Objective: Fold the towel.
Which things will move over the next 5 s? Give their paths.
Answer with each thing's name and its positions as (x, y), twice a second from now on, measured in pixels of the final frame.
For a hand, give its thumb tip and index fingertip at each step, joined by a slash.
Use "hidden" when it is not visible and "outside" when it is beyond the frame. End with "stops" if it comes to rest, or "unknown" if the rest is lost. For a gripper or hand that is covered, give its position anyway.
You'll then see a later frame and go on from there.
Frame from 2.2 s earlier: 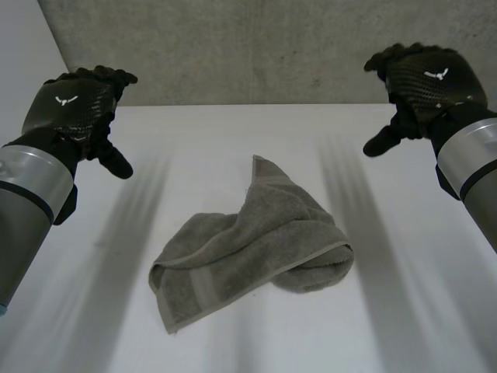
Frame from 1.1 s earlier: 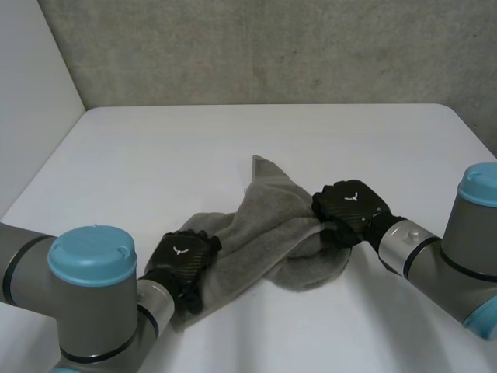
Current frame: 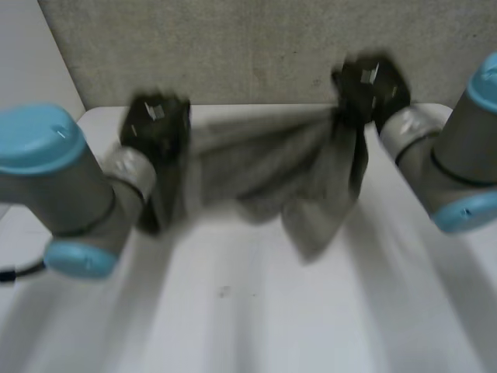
grey towel: (264, 171) (241, 192) (227, 220) (215, 216) (203, 209) (216, 156) (246, 73) (263, 47) (262, 105) (261, 163) (262, 198)
left robot hand: (172, 155)/(186, 124) (125, 169)/(139, 143) (94, 191)/(114, 158) (83, 175)/(104, 141) (76, 155)/(99, 124) (79, 118)/(99, 88) (88, 69)/(103, 40) (104, 63)/(119, 33) (133, 125)/(152, 88) (161, 186)/(185, 143) (175, 215)/(201, 169)
right robot hand: (339, 120)/(335, 89) (294, 206)/(284, 182) (316, 247)/(306, 211) (336, 240)/(328, 208) (349, 232)/(343, 209) outside outside outside outside outside (376, 218)/(370, 191)

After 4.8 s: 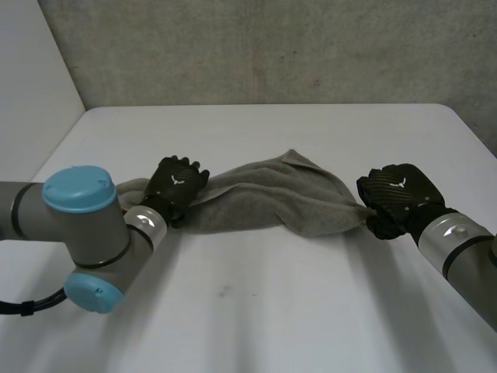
grey towel: (260, 198) (264, 198) (268, 198) (285, 193) (286, 189) (277, 187) (268, 185) stops
left robot hand: (178, 223)/(205, 176) (171, 203)/(196, 159) (164, 183)/(187, 141) (113, 142)/(141, 103) (105, 150)/(133, 111) (124, 189)/(151, 151) (143, 228)/(169, 190) (142, 235)/(166, 198) (136, 240)/(160, 204) (131, 228)/(154, 192) (125, 215)/(149, 180)
right robot hand: (370, 224)/(363, 196) (387, 209)/(381, 183) (404, 195)/(398, 169) (442, 152)/(432, 121) (437, 155)/(425, 123) (405, 190)/(390, 159) (372, 225)/(355, 196) (388, 222)/(374, 191) (398, 214)/(388, 184) stops

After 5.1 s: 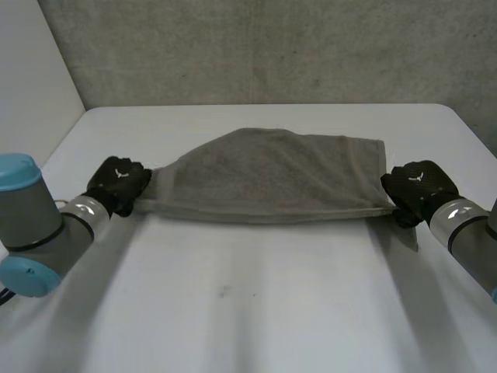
grey towel: (268, 182) (268, 184) (271, 159) (275, 128) (279, 96) (273, 97) (269, 164) (268, 185) (271, 198) (273, 220) (272, 212)
left robot hand: (124, 213)/(148, 177) (129, 225)/(151, 189) (117, 174)/(136, 140) (100, 108)/(115, 76) (83, 43)/(94, 13) (80, 71)/(93, 51) (99, 181)/(116, 148) (100, 204)/(121, 167) (79, 198)/(104, 161) (104, 200)/(127, 163) (124, 185)/(146, 134)
right robot hand: (397, 217)/(386, 186) (396, 220)/(383, 188) (412, 162)/(402, 138) (434, 88)/(426, 75) (455, 15)/(450, 13) (433, 79)/(434, 65) (400, 208)/(406, 191) (397, 225)/(398, 204) (441, 191)/(425, 159) (418, 202)/(397, 171) (401, 171)/(388, 123)

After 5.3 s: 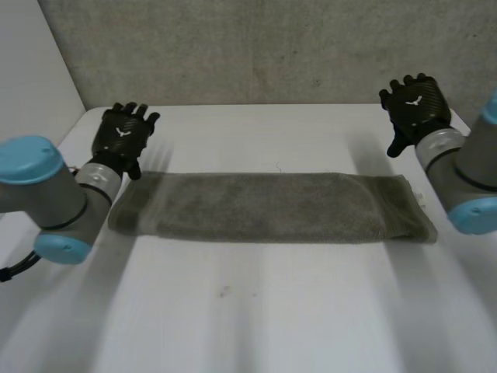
grey towel: (272, 207) (271, 207) (297, 211) (317, 215) (266, 216) (266, 216) (266, 218) (236, 222) (229, 223) stops
left robot hand: (136, 176)/(157, 116) (130, 199)/(153, 133) (125, 213)/(150, 144) (126, 211)/(149, 141) (133, 204)/(153, 131) (206, 239)/(230, 172) (200, 246)/(228, 174) (143, 224)/(159, 149) (159, 235)/(171, 165) (193, 254)/(203, 191) (168, 176)/(185, 92)
right robot hand: (391, 153)/(383, 94) (405, 202)/(403, 166) (414, 231)/(415, 209) outside (210, 249)/(185, 216) (340, 250)/(328, 197) (347, 225)/(342, 198) (230, 256)/(205, 226) (229, 257)/(208, 216) (258, 250)/(245, 197) (297, 148)/(289, 75)

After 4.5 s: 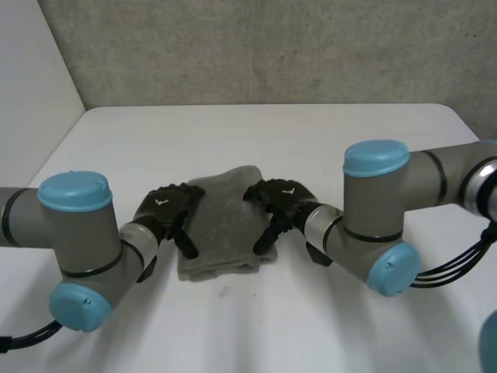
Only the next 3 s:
grey towel: (228, 224) (228, 226) (228, 226) (235, 200) (267, 105) (288, 146) (310, 186)
left robot hand: (193, 254)/(203, 191) (168, 176)/(185, 92) (117, 155)/(127, 58) (124, 135)/(134, 34) (132, 124)/(143, 19) (138, 134)/(150, 34) (143, 145)/(157, 48)
right robot hand: (258, 250)/(245, 197) (297, 148)/(289, 75) (369, 137)/(374, 53) (372, 134)/(377, 53) (374, 130)/(378, 49) (382, 130)/(382, 66) (390, 130)/(387, 84)
human hand: outside outside (306, 180)/(301, 173) (260, 152)/(250, 140) (252, 30)/(244, 17) outside outside

